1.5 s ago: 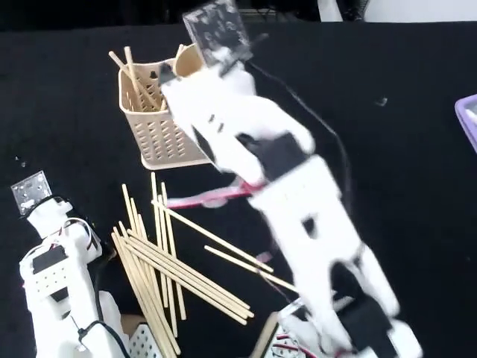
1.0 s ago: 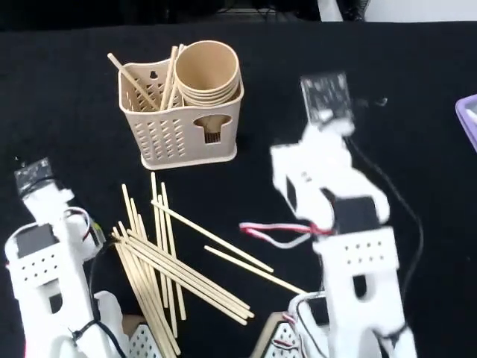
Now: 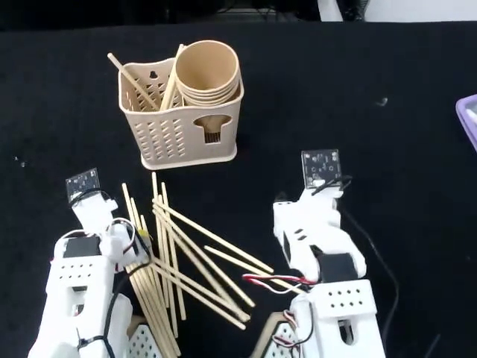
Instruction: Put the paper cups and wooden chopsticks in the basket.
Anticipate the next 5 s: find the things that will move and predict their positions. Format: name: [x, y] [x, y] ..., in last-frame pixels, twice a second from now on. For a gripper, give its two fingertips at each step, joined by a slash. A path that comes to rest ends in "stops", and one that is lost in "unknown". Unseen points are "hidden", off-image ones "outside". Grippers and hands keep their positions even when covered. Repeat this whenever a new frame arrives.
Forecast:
wooden chopstick: [188, 280] [189, 278] [189, 277] [190, 276] [190, 278] [195, 274] [198, 271] stops
wooden chopstick: [186, 288] [188, 286] [189, 284] [190, 282] [190, 284] [195, 280] [198, 277] stops
wooden chopstick: [156, 282] [157, 281] [157, 279] [158, 278] [158, 280] [169, 271] [176, 266] stops
wooden chopstick: [142, 249] [139, 250] [137, 251] [134, 251] [129, 256] [119, 255] [116, 250] [121, 244] [118, 244] [115, 244] [107, 242]
wooden chopstick: [149, 265] [148, 263] [146, 261] [145, 260] [139, 263] [135, 252] [135, 244] [135, 244] [133, 243] [132, 243] [126, 241]
wooden chopstick: [144, 298] [142, 292] [140, 286] [138, 280] [138, 285] [125, 263] [119, 248] [122, 252] [125, 254] [129, 256] [124, 253]
wooden chopstick: [148, 294] [148, 293] [149, 293] [149, 292] [146, 292] [139, 269] [135, 254] [135, 254] [135, 253] [134, 252] [128, 249]
wooden chopstick: [151, 288] [153, 287] [154, 286] [156, 286] [150, 292] [139, 282] [133, 274] [133, 274] [133, 272] [134, 270] [129, 263]
left gripper: [128, 245]/[153, 242] [127, 242]/[149, 239] [127, 240]/[145, 236] [126, 238]/[142, 233] [123, 238]/[137, 235] [99, 224]/[113, 214] [92, 220]/[109, 204] [104, 228]/[129, 212] [102, 225]/[121, 212] [100, 221]/[114, 211] [88, 219]/[99, 211]

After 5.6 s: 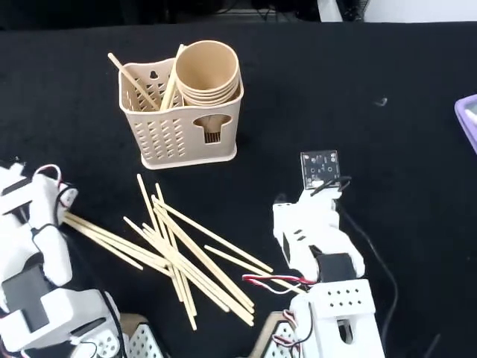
wooden chopstick: [86, 233] [80, 235] [75, 238] [69, 240] [70, 246] [31, 228] [26, 213] [50, 154] [74, 96] [97, 51] [115, 57]
wooden chopstick: [109, 237] [105, 238] [101, 240] [97, 241] [98, 250] [91, 243] [92, 238] stops
wooden chopstick: [107, 240] [95, 242] [84, 244] [73, 246] [88, 265] [54, 239] [45, 213] hidden hidden hidden [45, 213]
wooden chopstick: [110, 242] [104, 248] [98, 255] [92, 261] [95, 252] [89, 248] [85, 253] stops
wooden chopstick: [113, 248] [105, 253] [96, 258] [88, 263] [92, 260] [92, 275] [97, 269] [98, 268] stops
left gripper: [58, 220]/[69, 211] [56, 226]/[68, 216] [53, 232]/[67, 221] [51, 239]/[66, 225] [54, 239]/[63, 230] [10, 223]/[19, 214] [1, 191]/[9, 186] [22, 129]/[31, 123] [42, 67]/[53, 61] [64, 18]/[76, 12] [92, 24]/[105, 18]

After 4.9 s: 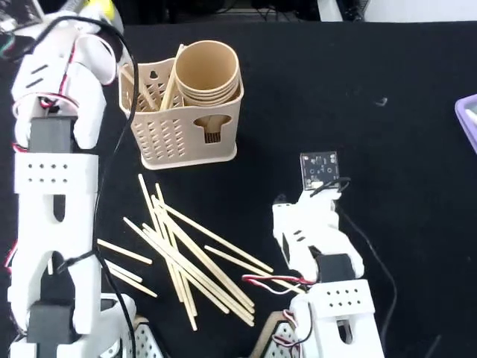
wooden chopstick: [113, 57] [124, 57] [144, 99] stops
wooden chopstick: [45, 213] [45, 213] hidden [45, 213] [45, 213] [39, 216] [20, 218] hidden hidden hidden hidden
wooden chopstick: [86, 252] [86, 252] [86, 252] [86, 252] [86, 252] [76, 258] [62, 258] [44, 253] [43, 253] [48, 252] [37, 248]
wooden chopstick: [100, 265] [100, 265] [100, 265] [100, 265] [100, 265] [89, 276] [79, 275] [66, 264] [67, 263] [73, 266] [72, 265]
left gripper: [89, 24]/[102, 17] [103, 27]/[116, 20] [60, 43]/[81, 35] [31, 213]/[54, 198] [38, 234]/[60, 218] [38, 238]/[54, 226] [24, 237]/[36, 227] outside [12, 240]/[27, 227] [18, 241]/[31, 230] [24, 242]/[34, 232]

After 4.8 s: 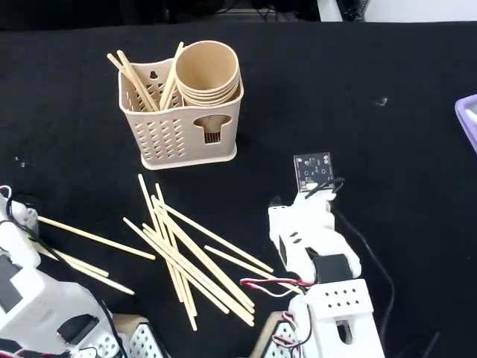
wooden chopstick: hidden [16, 230] [13, 229] [8, 226] [3, 223] hidden hidden hidden hidden [1, 222] [1, 222]
wooden chopstick: [48, 250] [20, 245] [14, 244] [22, 248] [30, 251] [23, 221] [8, 169] [35, 75] [103, 23] [140, 34] [140, 30]
wooden chopstick: [74, 266] [70, 264] [68, 265] [66, 266] [65, 268] [52, 239] [32, 189] [58, 104] [117, 53] [140, 60] [137, 60]
left gripper: [24, 242]/[34, 232] outside outside outside [4, 248]/[15, 237] outside outside outside outside [114, 5]/[126, 0] [116, 7]/[128, 1]

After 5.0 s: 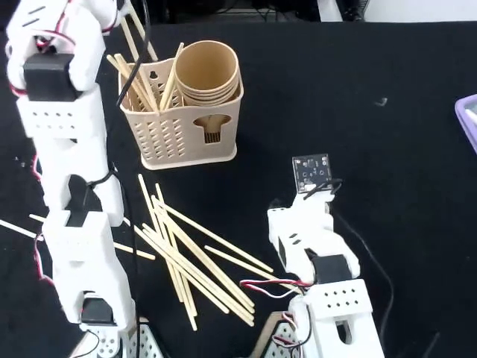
wooden chopstick: [1, 222] [1, 222] [1, 222] [1, 222] [1, 222] [1, 222] [1, 222] [1, 222] [1, 225] [7, 230] [54, 222]
wooden chopstick: [140, 30] [137, 44] [135, 58] [138, 72] [163, 90] [168, 93] stops
wooden chopstick: [137, 60] [136, 65] [135, 70] [136, 78] [144, 95] stops
left gripper: [116, 7]/[128, 1] [114, 12]/[126, 6] [111, 18]/[123, 12] [108, 23]/[121, 16] [106, 24]/[125, 16] [79, 84]/[100, 76] [45, 160]/[68, 150] [11, 236]/[36, 224] [13, 239]/[22, 231] [31, 253]/[39, 247] [68, 248]/[77, 242]

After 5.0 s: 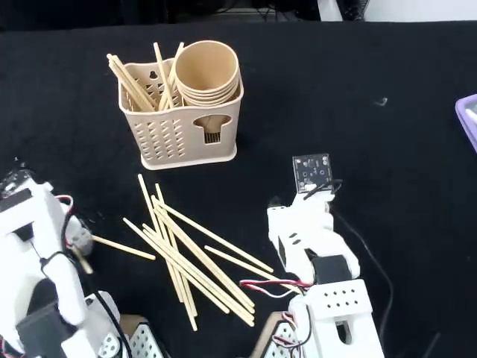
wooden chopstick: [92, 236] [92, 236] [92, 236] [92, 237] [60, 251] [12, 234] [11, 104] [55, 63] [107, 52] [135, 54] [143, 62]
wooden chopstick: [54, 222] [64, 218] [64, 218] [63, 219] [20, 242] hidden [1, 66] [44, 50] [97, 31] [128, 34] [137, 43]
left gripper: [68, 248]/[77, 242] [51, 230]/[73, 217] [51, 233]/[75, 217] [58, 232]/[72, 222] [21, 248]/[30, 240] outside outside outside [89, 6]/[101, 2] [113, 12]/[123, 7] [123, 24]/[133, 18]

